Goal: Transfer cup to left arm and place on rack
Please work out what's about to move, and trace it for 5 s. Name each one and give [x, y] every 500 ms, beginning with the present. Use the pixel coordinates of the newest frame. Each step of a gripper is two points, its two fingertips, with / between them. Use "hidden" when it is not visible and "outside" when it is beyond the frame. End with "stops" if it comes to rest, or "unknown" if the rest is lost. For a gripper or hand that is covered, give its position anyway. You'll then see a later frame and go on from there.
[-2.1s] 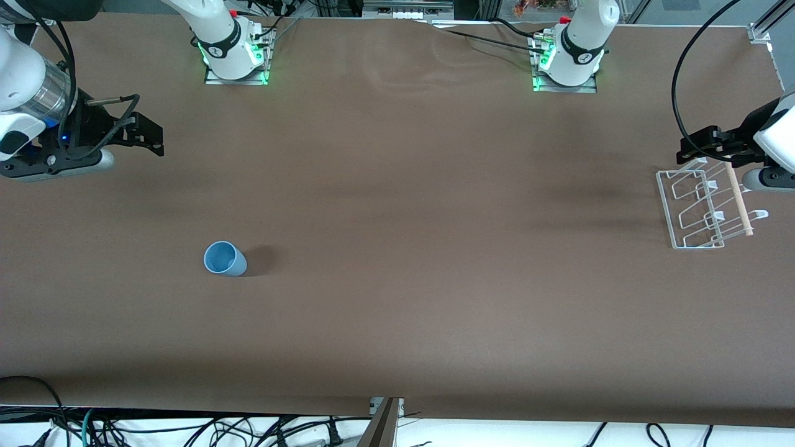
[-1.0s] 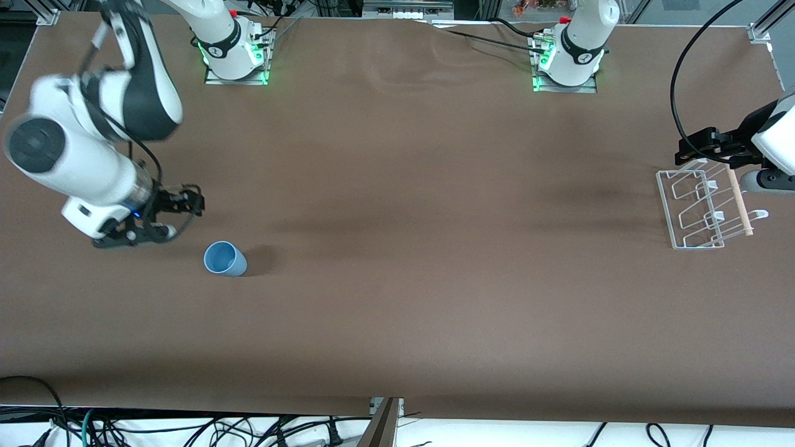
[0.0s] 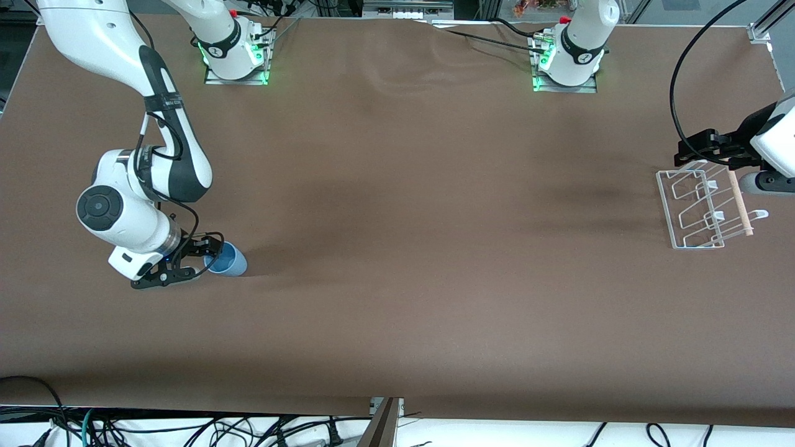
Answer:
blue plastic cup: [225, 258] [225, 258] [230, 252] [302, 230] [405, 201] [475, 184] [489, 180] [488, 182] [483, 185] [481, 188] [487, 192]
robot's left gripper: [677, 161]/[727, 164] [677, 161]/[727, 164] [677, 161]/[727, 164] [676, 161]/[726, 165] [630, 166]/[674, 176] [589, 171]/[614, 212] [534, 166]/[544, 211] [504, 167]/[509, 210] [491, 175]/[493, 216] [479, 181]/[482, 214] [483, 185]/[487, 217]
robot's right gripper: [178, 261]/[214, 255] [200, 263]/[216, 260] [215, 257]/[217, 257] [282, 232]/[284, 232] [397, 190]/[399, 191] [473, 172]/[474, 173] [482, 170]/[483, 171] [482, 170]/[483, 172] [480, 174]/[481, 175] [478, 177]/[479, 178] [477, 173]/[482, 182]

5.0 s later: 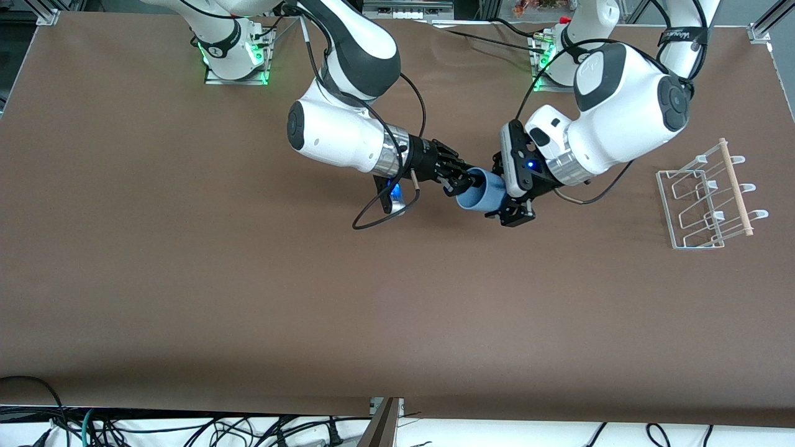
blue plastic cup: [486, 191] [511, 198] [601, 208] [652, 192] [702, 174] [752, 156] [742, 146] [729, 144] [720, 153] hidden hidden
robot's left gripper: [482, 185]/[486, 216] [507, 190]/[513, 222] [602, 195]/[609, 226] [722, 179]/[733, 211] [780, 155]/[786, 187] [763, 142]/[763, 173] [749, 134]/[748, 163] [737, 131]/[736, 160] [727, 142]/[726, 169] [727, 154]/[727, 188] [724, 156]/[738, 190]
robot's right gripper: [477, 174]/[481, 181] [422, 178]/[436, 212] [302, 140]/[321, 176] [194, 112]/[212, 135] [125, 143]/[164, 148] [128, 177]/[174, 174] stops

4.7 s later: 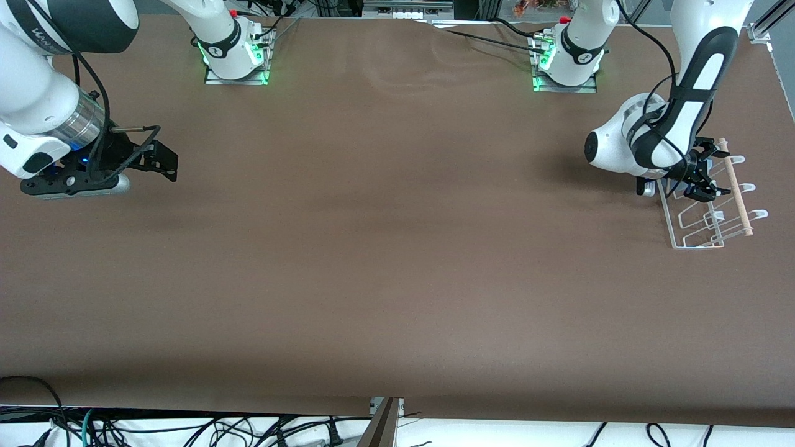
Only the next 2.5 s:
robot's left gripper: [728, 157]/[730, 191] [727, 159]/[749, 192] [716, 173]/[754, 204] [705, 170]/[759, 189] [676, 156]/[728, 163] [670, 150]/[718, 150]

